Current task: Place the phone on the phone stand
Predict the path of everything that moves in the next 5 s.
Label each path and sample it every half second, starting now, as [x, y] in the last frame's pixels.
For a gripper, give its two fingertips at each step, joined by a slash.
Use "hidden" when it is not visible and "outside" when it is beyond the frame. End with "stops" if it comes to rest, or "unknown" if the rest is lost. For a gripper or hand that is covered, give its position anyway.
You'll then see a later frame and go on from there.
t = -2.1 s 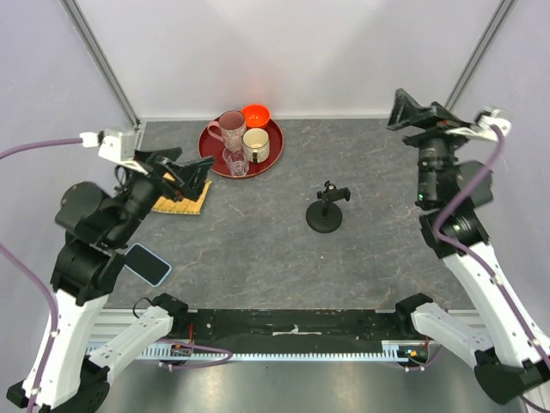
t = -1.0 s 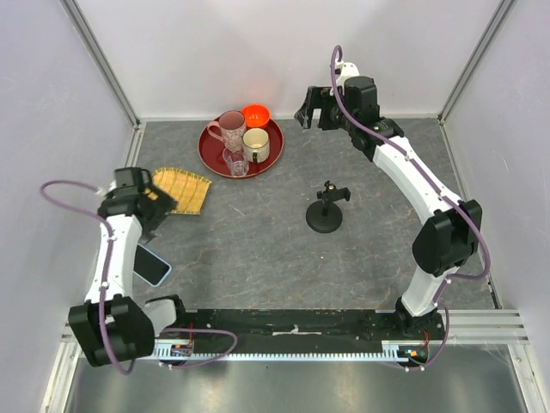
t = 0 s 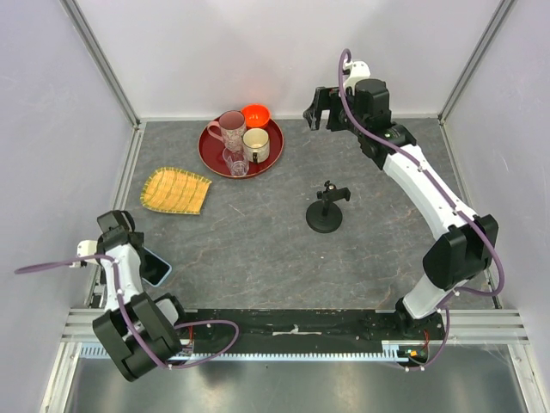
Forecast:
phone in light blue case: [146, 265] [148, 264] [150, 249] [152, 244] [152, 244] [155, 244] [175, 196] [219, 165] stops
robot's left gripper: [135, 277]/[136, 249] [143, 279]/[142, 252] [147, 258]/[150, 232] [149, 256]/[158, 233] [152, 255]/[157, 235] [151, 259]/[155, 237] [172, 203]/[185, 186] [216, 167]/[238, 169] [204, 164]/[228, 167] stops
robot's right gripper: [306, 114]/[334, 110] [312, 112]/[340, 109] [312, 111]/[340, 108] [321, 111]/[349, 108] [329, 109]/[357, 108] [330, 110]/[358, 109] [320, 116]/[345, 114] [279, 126]/[301, 117] [216, 153]/[229, 143] [212, 151]/[218, 147] [209, 150]/[214, 146]

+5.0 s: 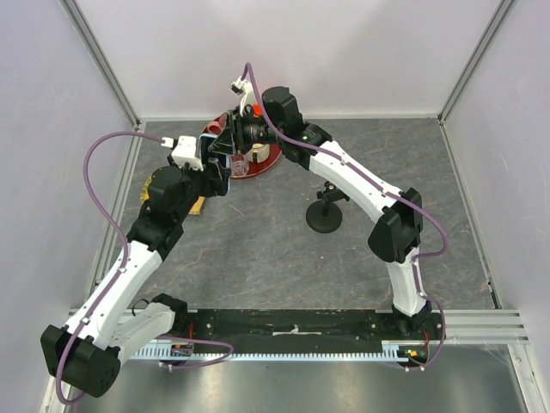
phone in light blue case: [216, 163] [216, 164] [219, 167] [320, 123] [383, 124] [383, 127] [374, 133] [356, 142] [344, 156] [341, 163] [340, 164]
black phone stand: [326, 209] [326, 209] [326, 209] [326, 209] [326, 209] [326, 209] [325, 210] [308, 213] [299, 215] stops
robot's left gripper: [205, 165]/[229, 168] [206, 166]/[230, 171] [209, 168]/[233, 174] [252, 175]/[264, 184] [306, 206]/[317, 214] [312, 194]/[330, 204] [318, 193]/[322, 195] [301, 192]/[303, 194] [289, 194]/[290, 196] [284, 189]/[290, 200] [285, 192]/[290, 201]
robot's right gripper: [209, 150]/[214, 146] [208, 152]/[212, 149] [217, 153]/[219, 151] [330, 106]/[334, 105] [391, 105]/[395, 105] [387, 108]/[392, 108] [376, 114]/[380, 114] [351, 126]/[355, 124] [333, 146]/[335, 143] [340, 149]/[342, 146] [335, 150]/[337, 147]

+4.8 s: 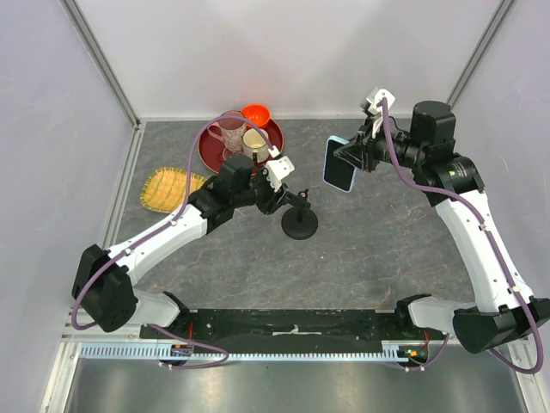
phone in light blue case: [340, 163] [338, 165] [336, 170] [328, 190] [298, 218] [287, 219] [279, 216] stops
robot's right gripper: [335, 151]/[338, 147] [333, 152]/[335, 149] [332, 152]/[334, 149] [326, 179]/[326, 175] [292, 217]/[291, 212] [273, 217]/[272, 212] [272, 214]/[271, 210] [277, 210]/[276, 206] [278, 210]/[277, 206] [277, 208]/[276, 204] [273, 208]/[272, 205]

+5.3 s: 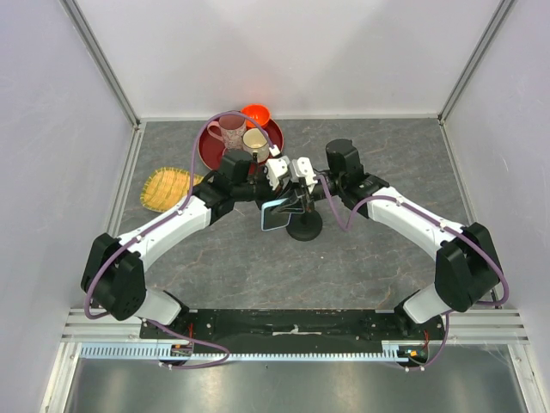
phone in light blue case: [276, 214] [280, 212] [285, 208] [289, 208] [292, 208] [290, 203] [283, 202] [278, 205] [272, 207] [262, 215] [261, 215]
black phone stand: [302, 218] [302, 218] [302, 217] [302, 215] [300, 214] [294, 211] [286, 211] [281, 216] [275, 219] [263, 228] [262, 229]
robot's left gripper: [288, 198]/[288, 198] [289, 197]/[289, 197] [289, 197]/[289, 197] [289, 193]/[289, 193] [284, 195]/[284, 195] [275, 188]/[275, 188] [270, 190]/[270, 190] [261, 195]/[261, 195] [254, 200]/[254, 200] [234, 210]/[245, 213] [228, 221]/[236, 222]
robot's right gripper: [271, 210]/[270, 206] [277, 207]/[276, 204] [283, 203]/[282, 199] [292, 204]/[293, 200] [297, 202]/[300, 198] [293, 193]/[296, 190] [290, 190]/[294, 188] [281, 192]/[285, 189] [275, 195]/[279, 193] [267, 205]/[270, 202] [258, 213]/[260, 209]

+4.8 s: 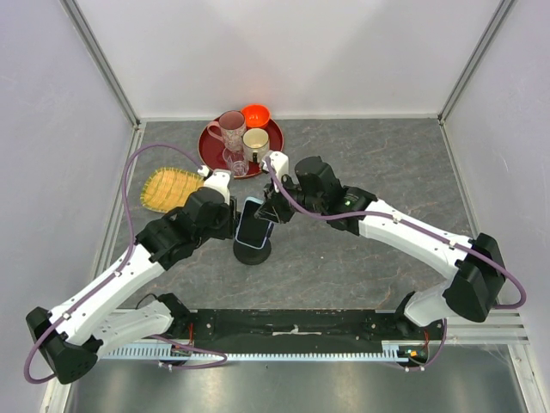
phone in light blue case: [254, 223] [272, 203] [281, 197] [294, 199] stops
black phone stand: [253, 238] [277, 214] [285, 209] [292, 210] stops
robot's left gripper: [226, 219]/[236, 221] [229, 207]/[237, 207] [221, 212]/[236, 214] [246, 196]/[261, 199] [262, 193]/[274, 198] [269, 202]/[279, 210] [281, 202]/[286, 210] [284, 201]/[288, 209] [280, 188]/[284, 197] [285, 194]/[286, 200] [284, 193]/[285, 198]
robot's right gripper: [260, 211]/[263, 207] [272, 195]/[275, 192] [284, 194]/[296, 185] [302, 202]/[321, 188] [304, 198]/[332, 185] [299, 193]/[326, 184] [306, 224]/[323, 209] [303, 214]/[312, 202] [300, 210]/[307, 199] [299, 207]/[303, 201] [298, 205]/[301, 199]

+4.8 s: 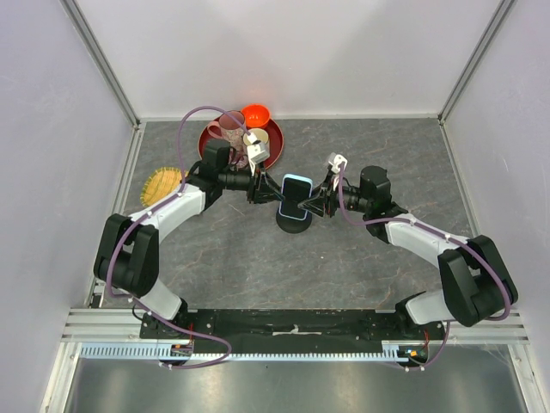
phone in light blue case: [296, 197] [295, 197] [295, 197] [295, 197] [295, 197] [296, 197] [297, 197] [261, 215] [203, 237] [187, 247] [187, 252]
black phone stand: [294, 209] [293, 209] [293, 208] [293, 208] [293, 208] [294, 208] [294, 208] [260, 229] [205, 250] [191, 258] [192, 263]
robot's left gripper: [284, 193]/[285, 198] [278, 190]/[285, 207] [249, 183]/[269, 194] [275, 186]/[305, 194] [281, 186]/[312, 194] [286, 181]/[317, 188] [285, 181]/[311, 187] [256, 195]/[282, 202] [180, 216]/[208, 221] [171, 228]/[199, 234] [174, 233]/[202, 238]
robot's right gripper: [298, 205]/[301, 199] [295, 209]/[302, 196] [306, 205]/[324, 190] [339, 197]/[366, 193] stops

